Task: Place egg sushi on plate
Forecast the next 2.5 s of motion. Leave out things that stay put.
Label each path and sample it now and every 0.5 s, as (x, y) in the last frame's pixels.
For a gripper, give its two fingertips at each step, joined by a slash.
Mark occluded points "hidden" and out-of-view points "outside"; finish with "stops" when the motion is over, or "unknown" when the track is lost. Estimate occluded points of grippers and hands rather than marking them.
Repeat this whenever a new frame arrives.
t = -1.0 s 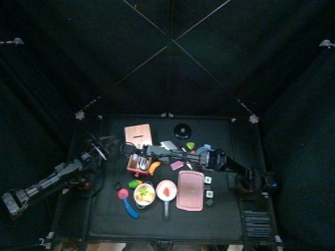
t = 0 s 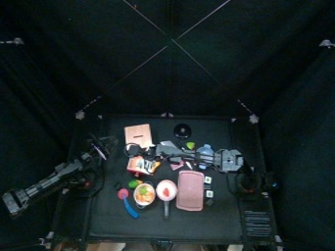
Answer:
egg sushi: (140, 163) (152, 166) (165, 170) (177, 175) (186, 181) (188, 182)
left gripper: (118, 143)/(115, 137) (119, 143)/(115, 137) (119, 143)/(115, 138) (122, 147)/(118, 141) (129, 162)/(128, 153) (132, 172)/(133, 162)
right gripper: (139, 167)/(141, 160) (152, 171)/(154, 163) (165, 175)/(166, 166) (177, 180)/(179, 171) (186, 186)/(189, 178) (188, 187)/(191, 178)

